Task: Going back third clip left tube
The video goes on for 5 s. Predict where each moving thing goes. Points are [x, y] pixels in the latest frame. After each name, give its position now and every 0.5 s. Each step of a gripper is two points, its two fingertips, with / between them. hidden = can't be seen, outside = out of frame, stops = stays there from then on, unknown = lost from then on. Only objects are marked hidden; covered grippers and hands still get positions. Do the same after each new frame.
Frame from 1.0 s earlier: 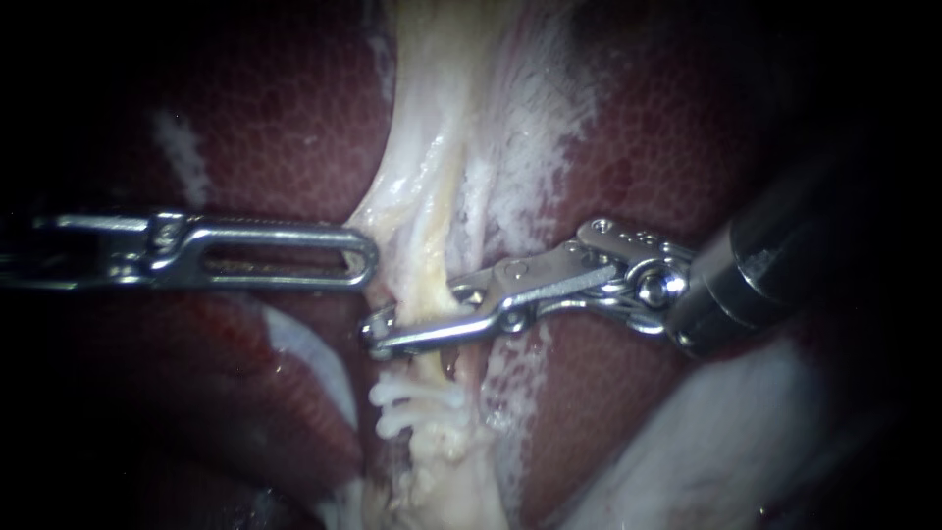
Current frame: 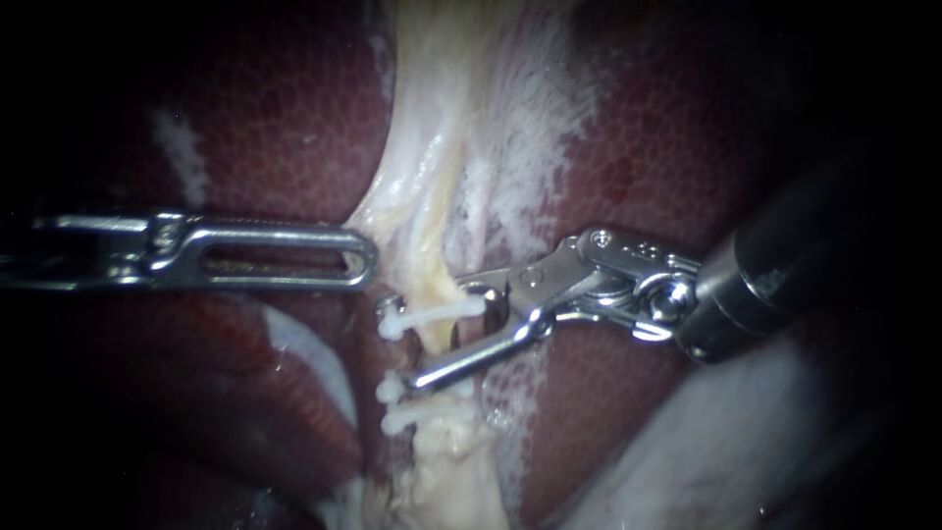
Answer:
white surgical clip: [430, 314] [431, 309] [434, 309] [435, 306] [437, 303] [437, 306] [430, 314] [428, 317] [431, 317] [440, 312] [455, 306]
pale yellowish duct: [428, 290] [430, 289] [431, 289] [432, 287] [433, 286] [433, 288] [430, 290] [428, 291] [431, 291] [440, 290] [455, 289]
left gripper: [377, 259]/[371, 265] [378, 261]/[372, 266] [378, 261]/[372, 266] [378, 261]/[372, 266] [378, 261]/[372, 266] [378, 261]/[372, 266] [378, 261]/[372, 266] [379, 261]/[373, 266] [384, 261]/[377, 266] [396, 261]/[389, 266] [425, 255]/[418, 261]
right gripper: [405, 386]/[381, 308] [417, 389]/[384, 297] [422, 393]/[384, 297] [430, 378]/[413, 281] [437, 364]/[442, 265] [473, 360]/[472, 264] [562, 373]/[539, 276] [606, 363]/[578, 264] [601, 340]/[578, 238] [598, 336]/[575, 234] [601, 343]/[578, 240]

